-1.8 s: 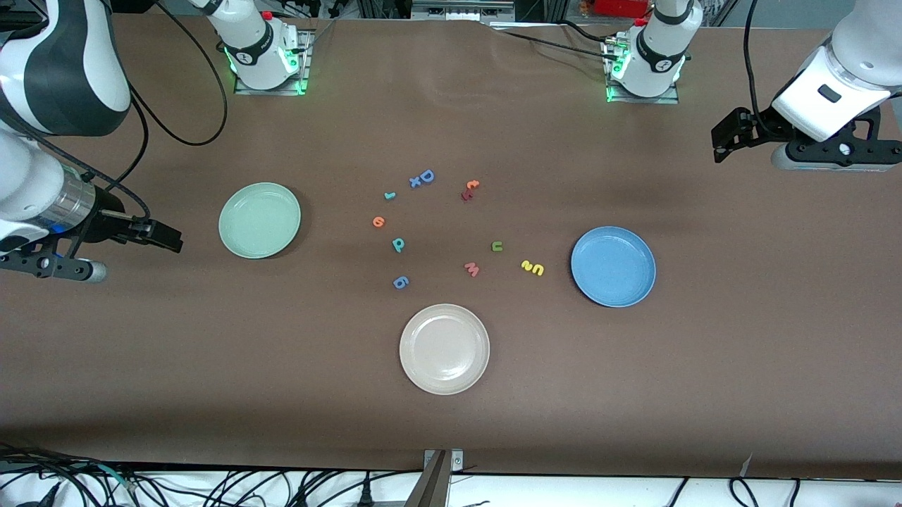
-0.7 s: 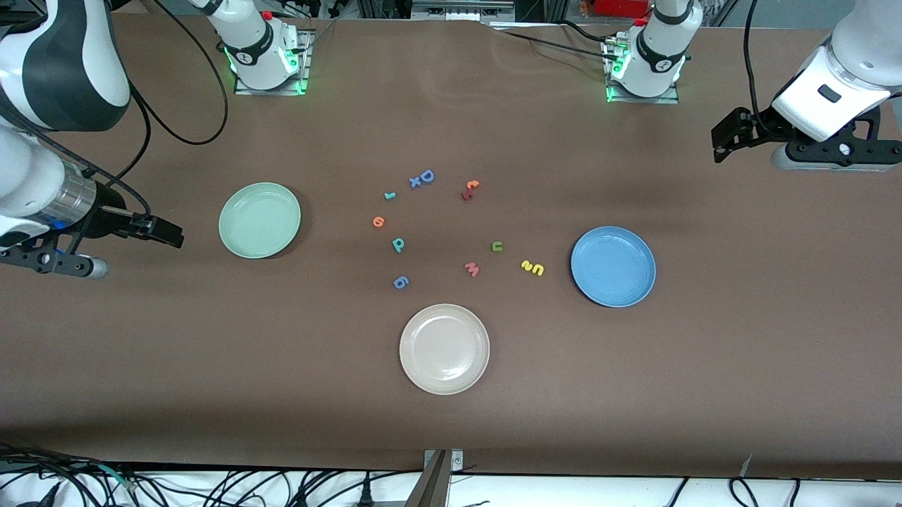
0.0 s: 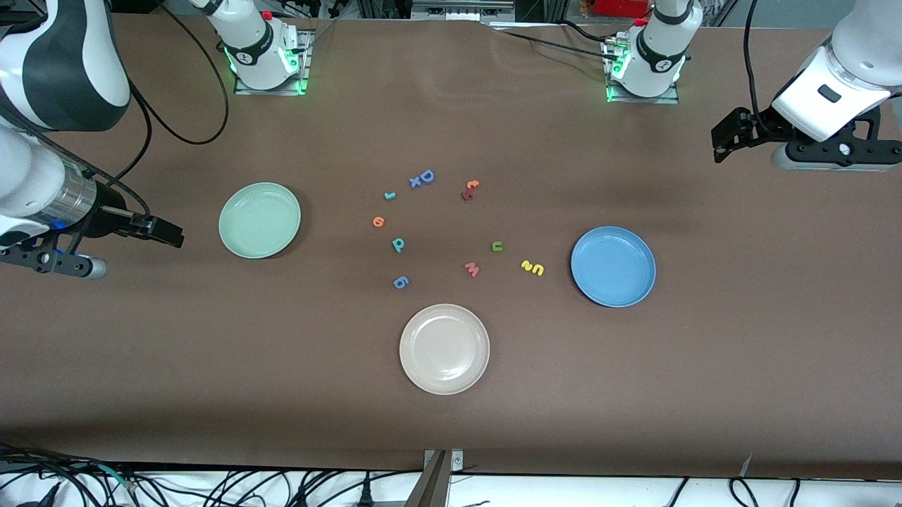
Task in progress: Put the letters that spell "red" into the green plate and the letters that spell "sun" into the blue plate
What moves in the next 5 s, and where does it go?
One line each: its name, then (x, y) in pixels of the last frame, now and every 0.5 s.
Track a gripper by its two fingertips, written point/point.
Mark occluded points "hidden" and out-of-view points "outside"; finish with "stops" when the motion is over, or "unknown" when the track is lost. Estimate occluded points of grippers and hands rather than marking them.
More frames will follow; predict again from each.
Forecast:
robot's left gripper: (718, 157)/(777, 159) (717, 157)/(776, 159) (712, 157)/(771, 160) (712, 157)/(771, 160) (712, 157)/(771, 160) (712, 157)/(771, 160) (712, 158)/(771, 160) (712, 158)/(771, 160) (708, 158)/(768, 160) (706, 160)/(766, 163) (693, 168)/(752, 171)

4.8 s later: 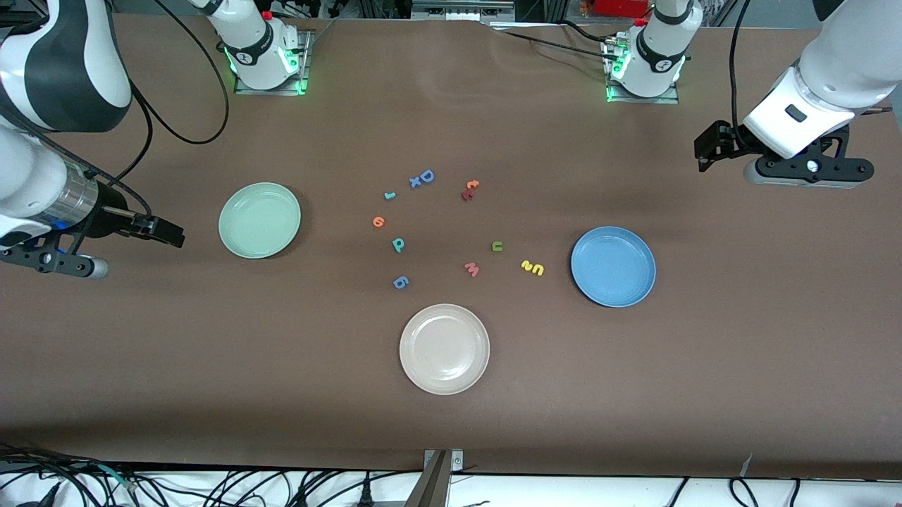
robot's left gripper: (702, 166)/(760, 169) (688, 171)/(746, 175) (655, 189)/(709, 195) (605, 242)/(651, 237) (563, 283)/(595, 260) (534, 292)/(552, 266) (532, 286)/(547, 261) (530, 282)/(541, 262) (529, 275)/(534, 266) (545, 273)/(550, 264) (588, 270)/(595, 261)
robot's right gripper: (134, 233)/(181, 242) (158, 230)/(203, 242) (225, 226)/(266, 241) (299, 216)/(338, 228) (347, 208)/(383, 214) (358, 216)/(388, 221) (366, 219)/(388, 224) (367, 218)/(385, 222) (371, 218)/(388, 221) stops

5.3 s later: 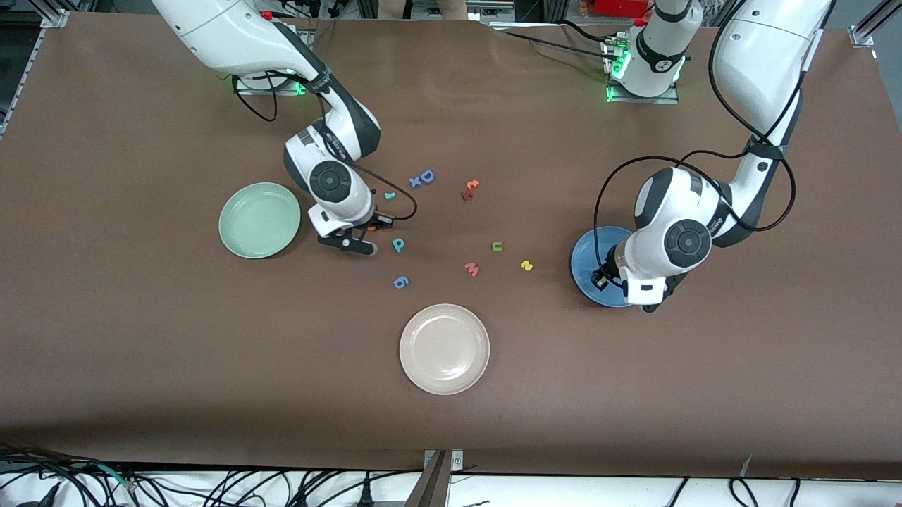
orange letter e: (371, 227) hidden hidden hidden hidden (241, 217) stops
yellow letter s: (526, 265) (526, 265) (526, 265) hidden hidden hidden hidden hidden (596, 287) hidden (596, 287)
robot's left gripper: (595, 273)/(606, 262) (573, 276)/(599, 250) (515, 266)/(539, 239) (517, 274)/(541, 248) (517, 266)/(530, 252) (520, 264)/(525, 259) (524, 268)/(529, 262) (564, 271)/(569, 265) (581, 277)/(597, 264) (558, 274)/(588, 253) (495, 247)/(528, 233)
robot's right gripper: (367, 222)/(377, 224) (290, 222)/(301, 225) (226, 218)/(237, 219) (233, 213)/(244, 213) (230, 216)/(251, 217) (246, 229)/(278, 233) (319, 229)/(350, 239) (376, 241)/(402, 257) (385, 236)/(407, 256) (392, 233)/(410, 250) (398, 238)/(407, 246)

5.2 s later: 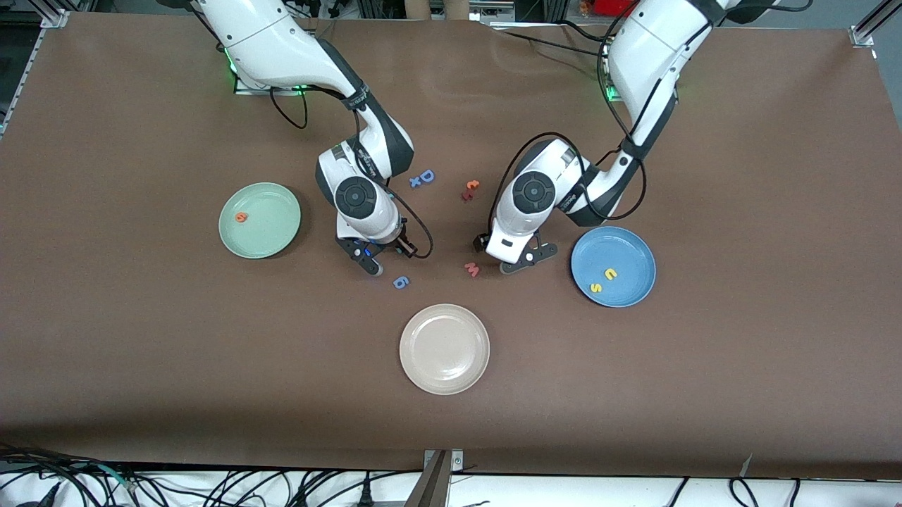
robot's left gripper: (485, 247)/(517, 234) (482, 244)/(507, 235) (485, 244)/(505, 237) (488, 246)/(507, 240) (492, 246)/(502, 243) (519, 250)/(529, 246) (579, 261)/(590, 258) (593, 265)/(617, 258) (586, 269)/(623, 259) (598, 264)/(642, 255) (629, 261)/(678, 269)
robot's right gripper: (398, 239)/(406, 246) (389, 234)/(396, 241) (338, 227)/(347, 233) (258, 223)/(269, 228) (256, 211)/(266, 215) (251, 209)/(275, 217) (295, 202)/(325, 214) (363, 194)/(390, 209) (375, 190)/(398, 204) (383, 189)/(399, 200) (388, 192)/(392, 195)

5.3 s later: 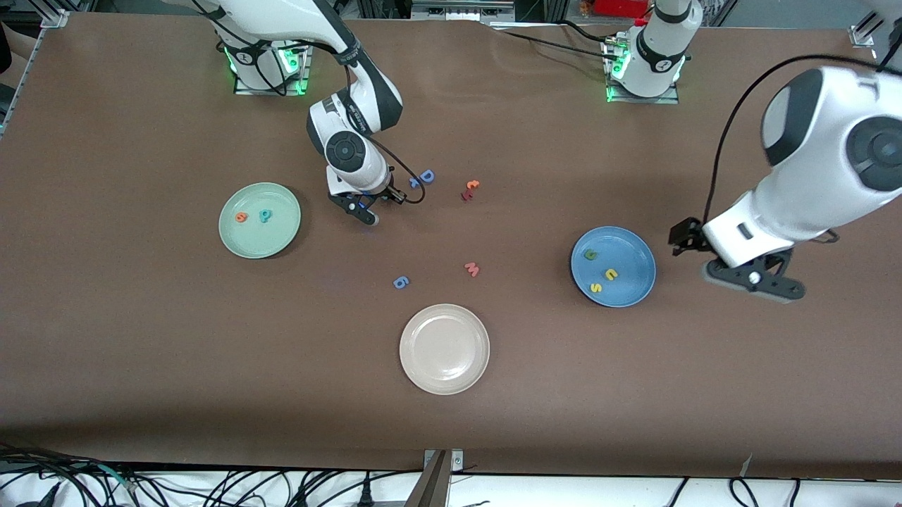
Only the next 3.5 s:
robot's left gripper: (678, 249)/(729, 262) (703, 203)/(760, 215) (698, 180)/(753, 193) (706, 183)/(762, 195) (716, 186)/(772, 197) (717, 178)/(773, 189) stops
robot's right gripper: (388, 191)/(391, 193) (357, 191)/(360, 193) (272, 202)/(276, 203) (272, 211)/(276, 212) (269, 209)/(286, 216) (242, 212)/(277, 226) (186, 206)/(229, 220) (151, 217)/(197, 227)

